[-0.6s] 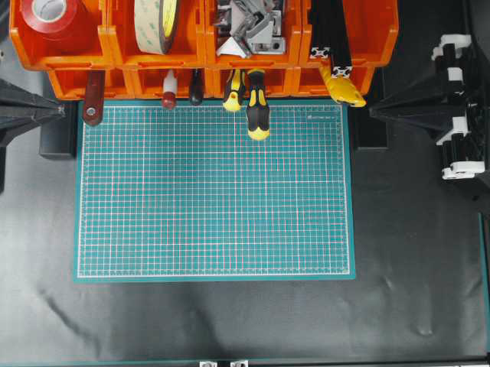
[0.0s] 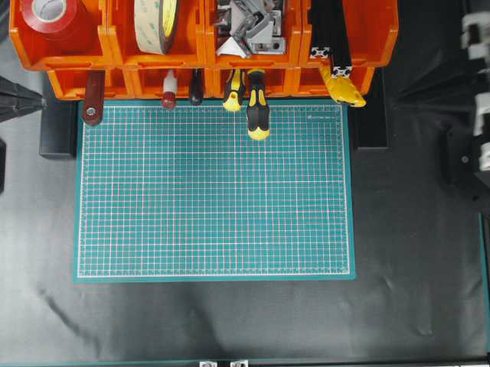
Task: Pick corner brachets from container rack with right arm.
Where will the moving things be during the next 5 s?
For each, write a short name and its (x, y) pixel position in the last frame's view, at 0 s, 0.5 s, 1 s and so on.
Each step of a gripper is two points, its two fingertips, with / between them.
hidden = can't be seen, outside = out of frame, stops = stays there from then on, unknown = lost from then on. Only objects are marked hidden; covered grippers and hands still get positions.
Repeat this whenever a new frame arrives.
silver corner bracket: (247, 18) (247, 18) (247, 18) (247, 18) (247, 18) (247, 18) (245, 16) (250, 13) (259, 12) (268, 11) (307, 130)
robot's left gripper: (44, 85)/(43, 92) (46, 88)/(45, 95) (45, 88)/(45, 95) (44, 87)/(43, 94) (43, 87)/(43, 94) (43, 87)/(42, 94) (43, 87)/(42, 94) (41, 87)/(40, 94) (39, 86)/(39, 93) (33, 83)/(32, 91) (28, 84)/(27, 91)
robot's right gripper: (400, 103)/(400, 95) (427, 26)/(428, 17) outside (272, 1)/outside (254, 14)/outside (253, 19)/outside (251, 7)/outside (243, 8)/outside outside (250, 14)/outside (313, 152)/(310, 112)

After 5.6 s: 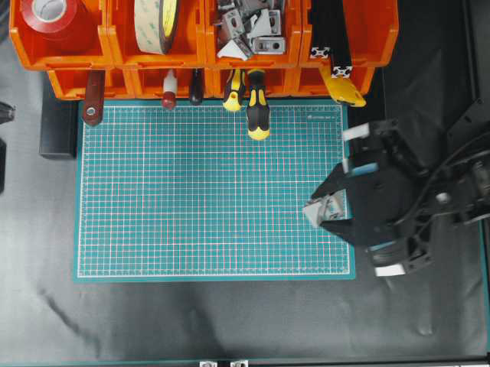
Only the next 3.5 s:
silver corner bracket: (323, 209) (283, 239) hidden hidden hidden hidden (227, 203) (227, 203)
robot's right gripper: (323, 230)/(314, 197) (280, 252)/(272, 224) (237, 241)/(230, 215) (231, 240)/(224, 214) (231, 252)/(217, 203) (228, 260)/(215, 209) (250, 271)/(236, 214) (251, 271)/(237, 214)

